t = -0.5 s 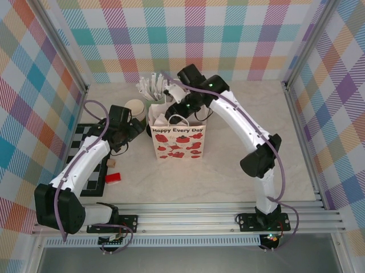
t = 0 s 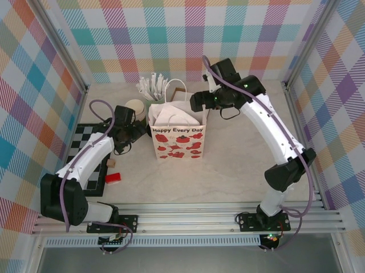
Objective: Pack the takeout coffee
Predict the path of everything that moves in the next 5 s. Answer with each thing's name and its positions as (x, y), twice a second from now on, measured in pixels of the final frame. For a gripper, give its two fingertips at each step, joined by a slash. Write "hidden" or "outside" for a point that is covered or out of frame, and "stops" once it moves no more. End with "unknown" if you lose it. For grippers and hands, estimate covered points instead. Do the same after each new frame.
printed paper bag: (179, 130) (180, 129) (182, 129) (186, 129) (190, 130) (194, 130) (194, 130) (194, 130) (193, 130) stops
white napkin: (176, 118) (178, 118) (179, 118) (183, 118) (188, 118) (192, 118) (192, 118) (192, 118) (191, 117) stops
robot's left gripper: (125, 145)/(141, 131) (129, 146)/(146, 133) (135, 145)/(152, 134) (138, 145)/(156, 134) (143, 144)/(160, 133) (138, 140)/(156, 129) (138, 140)/(155, 128) (140, 149)/(156, 137) (142, 152)/(158, 140) (141, 152)/(158, 140) (121, 147)/(139, 134)
robot's right gripper: (194, 105)/(215, 102) (199, 113)/(204, 113) (202, 113)/(202, 113) (208, 110)/(208, 110) (218, 116)/(218, 116) (214, 109)/(234, 112) (237, 114)/(254, 126) (227, 135)/(240, 150) (218, 131)/(230, 145) (214, 126)/(226, 141) (227, 119)/(242, 132)

